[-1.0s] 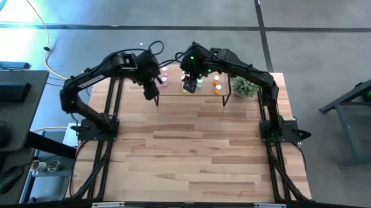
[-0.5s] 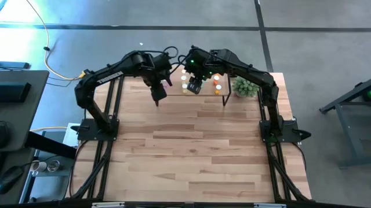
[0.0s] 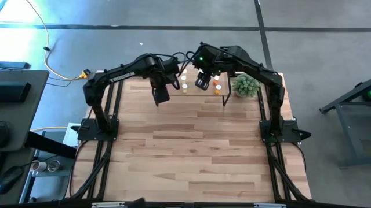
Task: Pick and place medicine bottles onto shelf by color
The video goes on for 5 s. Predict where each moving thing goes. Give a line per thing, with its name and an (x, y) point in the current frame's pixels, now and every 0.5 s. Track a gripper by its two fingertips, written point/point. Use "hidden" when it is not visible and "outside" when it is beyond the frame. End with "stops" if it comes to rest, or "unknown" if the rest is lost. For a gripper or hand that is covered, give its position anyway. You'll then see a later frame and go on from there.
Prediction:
robot's left gripper: (160, 88)/(161, 92) (163, 86)/(163, 90) (163, 85)/(163, 90) (163, 86)/(163, 90) (163, 85)/(163, 91) (162, 83)/(162, 89) (161, 83)/(161, 89) (161, 83)/(161, 89) (161, 80)/(162, 86) (156, 81)/(158, 87) (148, 91)/(149, 97)
robot's right gripper: (200, 76)/(203, 69) (202, 77)/(205, 71) (202, 77)/(205, 71) (203, 78)/(206, 71) (203, 78)/(206, 71) (203, 78)/(206, 71) (203, 78)/(206, 71) (203, 78)/(206, 71) (203, 78)/(206, 71) (204, 88)/(206, 81) (215, 98)/(217, 92)

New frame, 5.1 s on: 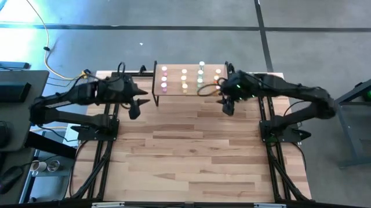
robot's left gripper: (148, 93)/(150, 99) (152, 110)/(153, 115) (152, 115)/(152, 121) (151, 112)/(151, 118) stops
robot's right gripper: (216, 101)/(218, 95) (218, 116)/(218, 109) (219, 120)/(219, 114) (224, 120)/(224, 114) (228, 121)/(228, 114) stops

